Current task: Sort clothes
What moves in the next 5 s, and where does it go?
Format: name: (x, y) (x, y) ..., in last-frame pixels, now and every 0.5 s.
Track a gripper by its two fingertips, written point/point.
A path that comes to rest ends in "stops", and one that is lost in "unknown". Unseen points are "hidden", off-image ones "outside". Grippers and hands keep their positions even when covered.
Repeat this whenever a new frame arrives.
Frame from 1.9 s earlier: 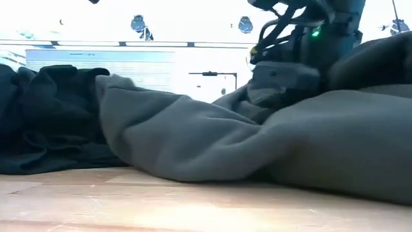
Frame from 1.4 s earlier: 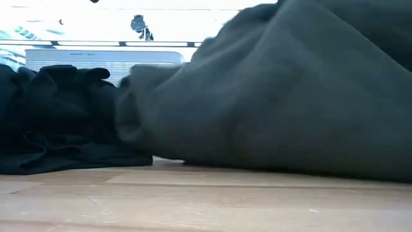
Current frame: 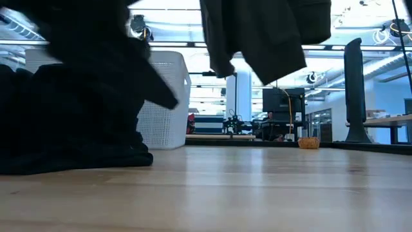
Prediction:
grey garment: (265, 26) (209, 44) (180, 63) (187, 70) (188, 70) (189, 67) (192, 64) (192, 62) (195, 64) (158, 39) (109, 52)
left gripper: (174, 108)/(177, 102) (187, 112)/(190, 104) (185, 111)/(189, 104) (185, 114)/(188, 106) (185, 114)/(189, 106) (188, 113)/(191, 105) (214, 110)/(215, 106) (217, 106)/(217, 107) (211, 101)/(210, 104) (208, 92)/(206, 101) (204, 83)/(203, 100)
right gripper: outside outside (145, 29)/(148, 31) (160, 51)/(166, 54) (172, 33)/(178, 36) (205, 14)/(210, 17) (203, 20)/(213, 26) (197, 46)/(210, 50) (198, 47)/(206, 50) (158, 20)/(165, 23) (140, 50)/(153, 53)

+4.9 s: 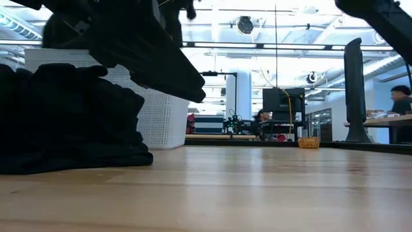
grey garment: (109, 45) (106, 81) (106, 84) hidden hidden hidden hidden hidden hidden hidden hidden
white perforated laundry basket: (107, 99) (107, 99) (107, 99) (131, 98) (155, 98) (169, 98) (203, 99) (224, 99) stops
left gripper: (203, 83)/(203, 100) (204, 84)/(203, 99) (211, 88)/(209, 101) (213, 85)/(211, 99) (216, 83)/(213, 97) (216, 82)/(214, 96) (216, 83)/(213, 97) (216, 83)/(213, 97) (216, 84)/(214, 97) (220, 81)/(218, 95) (231, 48)/(229, 70)
right gripper: (135, 42)/(148, 45) (158, 81)/(171, 84) (164, 84)/(177, 87) (168, 76)/(181, 79) (173, 68)/(184, 71) (187, 75)/(201, 76) (215, 87)/(229, 87) (225, 74)/(238, 74) (229, 48)/(240, 50) (233, 30)/(242, 34) outside

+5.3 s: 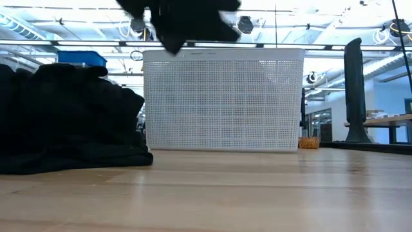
black garment: (68, 121) (68, 121) (68, 121) (68, 121) (68, 121) (73, 116) (80, 106) (87, 97) (112, 103) (149, 119) (154, 122)
left gripper: (239, 5)/(238, 37) outside outside (44, 42)/(0, 40) (65, 58)/(24, 59) outside outside outside outside outside outside
right gripper: outside (272, 46)/(278, 0) (283, 57)/(295, 0) (280, 63)/(284, 7) (279, 67)/(280, 11) (278, 67)/(279, 11) (278, 67)/(279, 11) (278, 67)/(279, 11) (278, 65)/(282, 9) (279, 62)/(287, 5) (285, 86)/(274, 64)

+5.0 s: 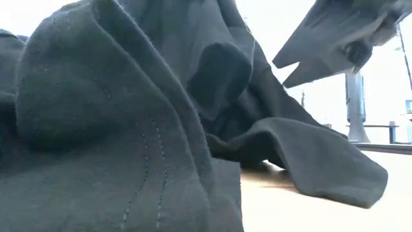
black garment: (154, 122) (154, 122) (164, 127) (174, 132) (208, 92) (241, 52) (219, 74) (205, 99) (204, 130) (209, 162) (209, 164)
black Puma underwear: hidden hidden hidden (238, 155) (291, 154) (344, 153) hidden hidden hidden hidden hidden
left gripper: outside outside outside outside outside outside outside outside (83, 30)/(74, 32) (65, 56)/(56, 58) (98, 35)/(89, 35)
right gripper: (285, 86)/(274, 64) (267, 93)/(256, 85) outside outside outside outside outside outside outside (386, 104)/(396, 104) (396, 134)/(409, 134)

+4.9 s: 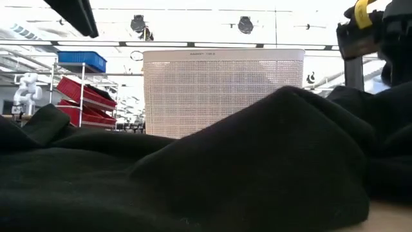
black garment: (209, 164) (209, 164) (208, 145) (206, 121) (209, 116) (202, 114) (200, 113) stops
black Puma underwear: hidden hidden hidden hidden hidden hidden hidden (400, 186) (403, 171) (404, 168) (404, 168)
right gripper: (396, 132)/(409, 132) (396, 143)/(409, 143) outside outside outside outside outside outside outside outside outside

